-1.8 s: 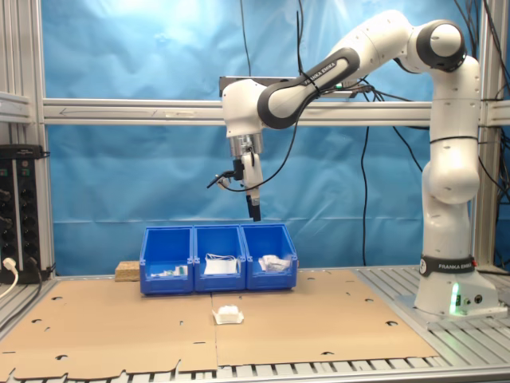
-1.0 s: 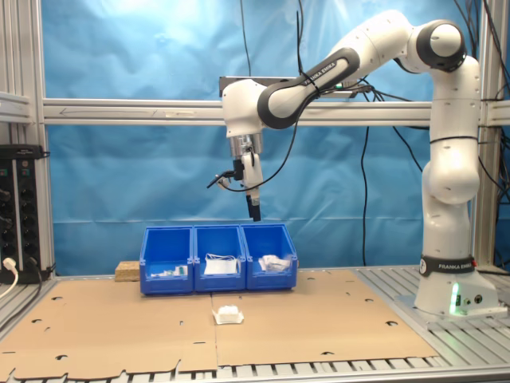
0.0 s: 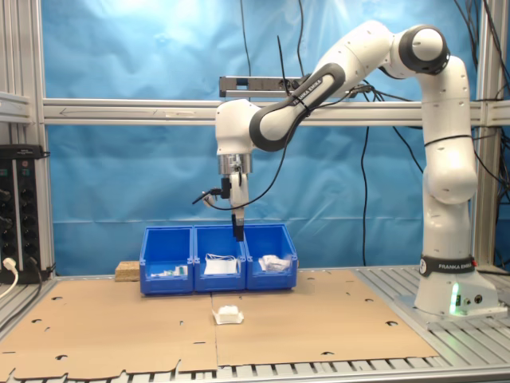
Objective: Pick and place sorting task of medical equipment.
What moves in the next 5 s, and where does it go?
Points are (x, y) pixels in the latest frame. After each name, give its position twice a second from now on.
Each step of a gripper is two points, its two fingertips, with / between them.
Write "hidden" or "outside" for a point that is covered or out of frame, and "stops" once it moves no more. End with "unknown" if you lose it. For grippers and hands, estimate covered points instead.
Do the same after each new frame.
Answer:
gripper: (237, 237)/(240, 242) (229, 260)/(232, 265) (233, 275)/(236, 281) (235, 288)/(237, 294) (235, 306)/(237, 313) (227, 304)/(227, 311) (224, 304)/(224, 311) (225, 307)/(226, 314) (229, 314)/(230, 321) stops

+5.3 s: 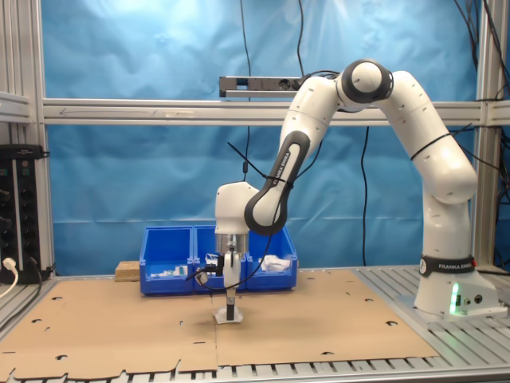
white wrapped gauze packet: (229, 315) (227, 315) (226, 314) (217, 288) (218, 246) (234, 226) (255, 220) (271, 218) (270, 229) stops
gripper: (230, 315)/(231, 322) (230, 316)/(230, 320) (229, 316)/(229, 317) (220, 296)/(220, 297) (218, 247)/(218, 248) (239, 216)/(239, 216) (265, 214)/(264, 215) (275, 221)/(274, 221) (273, 232)/(272, 233) stops

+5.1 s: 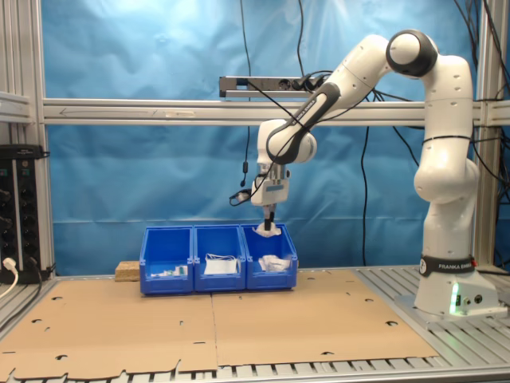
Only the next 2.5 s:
white wrapped gauze packet: (267, 230) (265, 229) (265, 236) (268, 264) stops
gripper: (270, 232)/(269, 233) (268, 232)/(267, 232) (267, 231)/(266, 232) (270, 230)/(263, 232) (270, 228)/(260, 231) (254, 210)/(245, 214)

